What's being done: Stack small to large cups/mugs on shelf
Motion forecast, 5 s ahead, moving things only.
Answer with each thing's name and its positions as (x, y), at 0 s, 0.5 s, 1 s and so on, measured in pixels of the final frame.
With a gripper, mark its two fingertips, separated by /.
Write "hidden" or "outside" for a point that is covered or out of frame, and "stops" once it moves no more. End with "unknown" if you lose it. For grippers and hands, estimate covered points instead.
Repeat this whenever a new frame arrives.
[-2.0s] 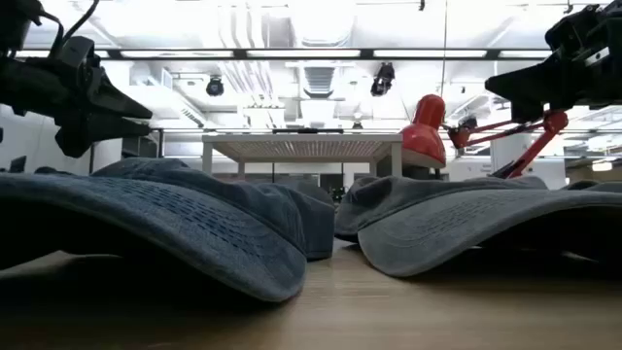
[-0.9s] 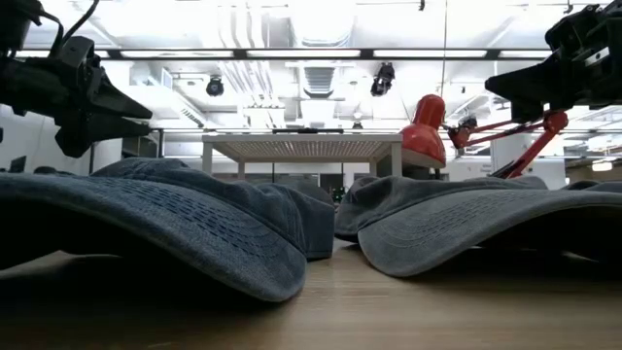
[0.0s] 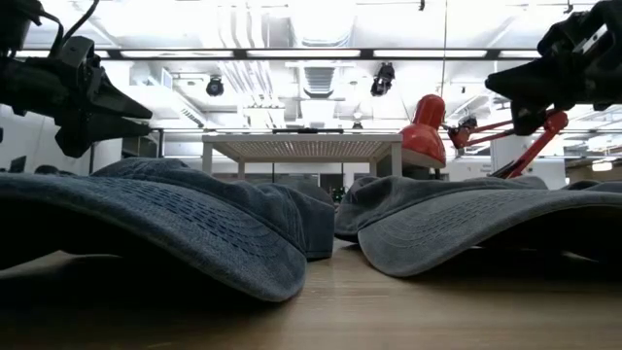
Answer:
robot's right gripper: (487, 81)/(486, 83) (492, 38)/(491, 40) (496, 55)/(495, 57) (498, 62)/(498, 64) (528, 95)/(530, 100) (558, 106)/(573, 118) (562, 120)/(597, 130) (587, 166)/outside (552, 213)/(603, 216) (570, 247)/(618, 245) (585, 236)/(595, 235)

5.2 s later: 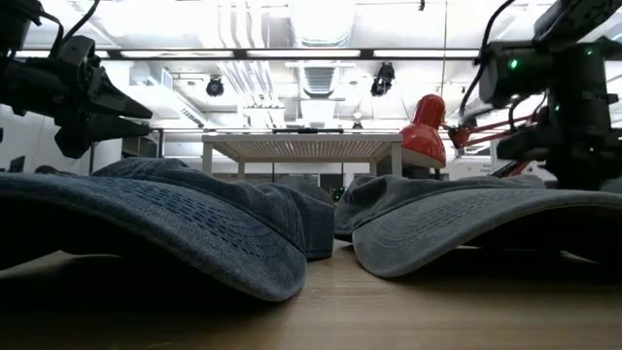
gray baseball cap: (583, 202) (542, 132) (474, 66) (384, 31) (348, 53) (346, 91) (348, 101) (361, 110) (363, 113) stops
robot's right gripper: (586, 222)/(587, 222) (543, 143)/(544, 143) (450, 30)/(450, 31) (383, 20)/(383, 20) (360, 49)/(360, 49) (355, 89)/(355, 89) (364, 95)/(364, 95) (373, 109)/(373, 109) (374, 110)/(374, 110) (373, 112)/(374, 112) (367, 114)/(370, 115)

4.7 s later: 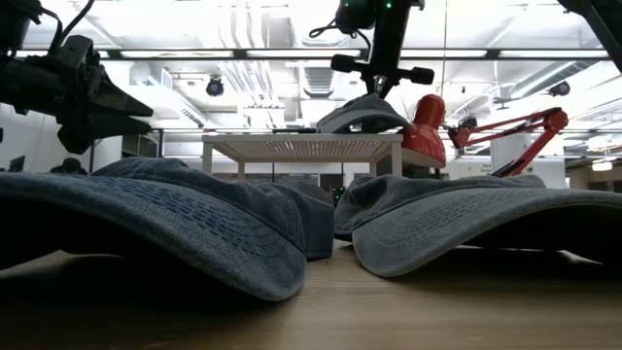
robot's right gripper: (372, 115)/(372, 116) (365, 114)/(373, 116) (362, 113)/(376, 116) (363, 105)/(375, 108) (374, 88)/(382, 90) (377, 79)/(382, 81) (382, 60)/(388, 63) (449, 83)/(459, 86) (519, 109)/(532, 108) (520, 112)/(536, 116) (512, 127)/(536, 132)

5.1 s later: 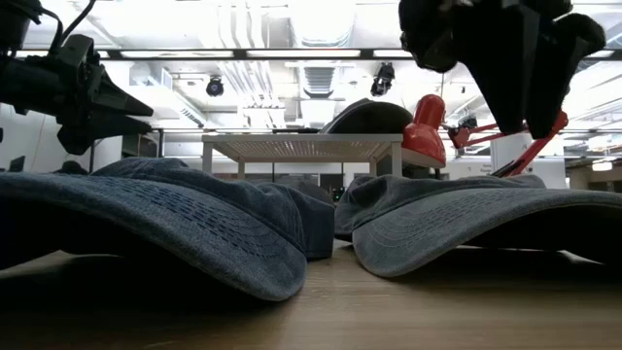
gray baseball cap: (487, 222) (487, 222) (487, 222) (497, 220) (505, 212) (491, 166) (466, 41) (393, 13) (351, 13) (342, 34) (350, 54)
robot's right gripper: (512, 135)/(540, 139) (495, 149)/(534, 156) (496, 191)/(539, 197) (499, 233)/(542, 238) (534, 249)/(538, 249) (509, 153)/(509, 153) (454, 16)/(454, 16) outside outside (370, 16)/(370, 16) (380, 40)/(380, 40)

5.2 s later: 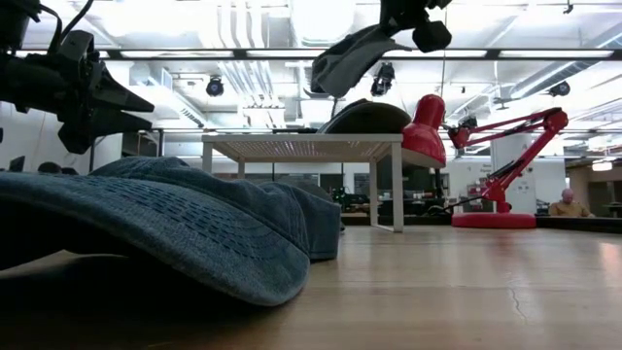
gray baseball cap: (353, 59) (349, 74) (347, 79) (347, 86) (346, 89) (348, 90) (350, 95) (352, 104) stops
robot's left gripper: (148, 123)/(151, 107) (150, 118)/(152, 100) stops
robot's right gripper: (380, 40)/(380, 40) (376, 54)/(376, 54) (371, 59)/(371, 59) (371, 64)/(371, 64) (370, 69)/(370, 69) (372, 70)/(372, 70) (371, 69)/(378, 75) (389, 62)/(403, 71) (380, 61)/(391, 69) (367, 47)/(377, 58) (343, 5)/(353, 23)

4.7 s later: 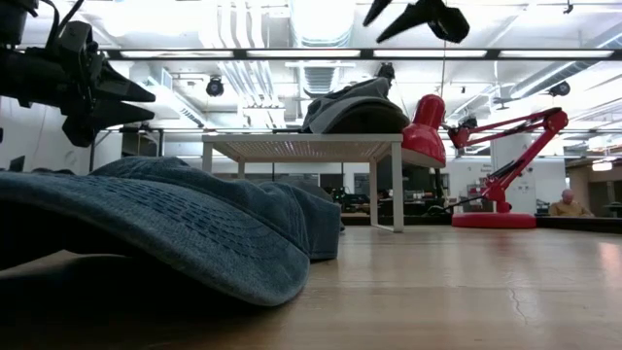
gray baseball cap: (365, 119) (365, 119) (365, 119) (365, 119) (365, 119) (363, 119) (360, 119) (352, 119) stops
gray baseball cap: (352, 105) (352, 105) (352, 105) (352, 105) (352, 105) (350, 105) (347, 106) (340, 109) stops
gray baseball cap: (292, 206) (292, 206) (292, 206) (292, 206) (292, 206) (290, 207) (313, 211) (357, 212) (369, 211) (384, 213) (409, 217)
robot's left gripper: (151, 113)/(152, 96) (151, 113)/(152, 97) (150, 113)/(153, 101) (149, 114)/(153, 103) (149, 114)/(153, 101) (151, 108)/(152, 93) (151, 103)/(151, 86) (151, 102)/(151, 86) (151, 102)/(151, 85) (151, 99)/(151, 83) (153, 89)/(152, 71)
robot's right gripper: (365, 28)/(376, 41) (316, 39)/(332, 61) (280, 90)/(316, 121) (259, 126)/(295, 156) (260, 159)/(292, 184) (268, 188)/(301, 209) (270, 227)/(309, 236) (360, 176)/(401, 173) (333, 150)/(371, 152) (352, 178)/(388, 175) (401, 224)/(438, 213)

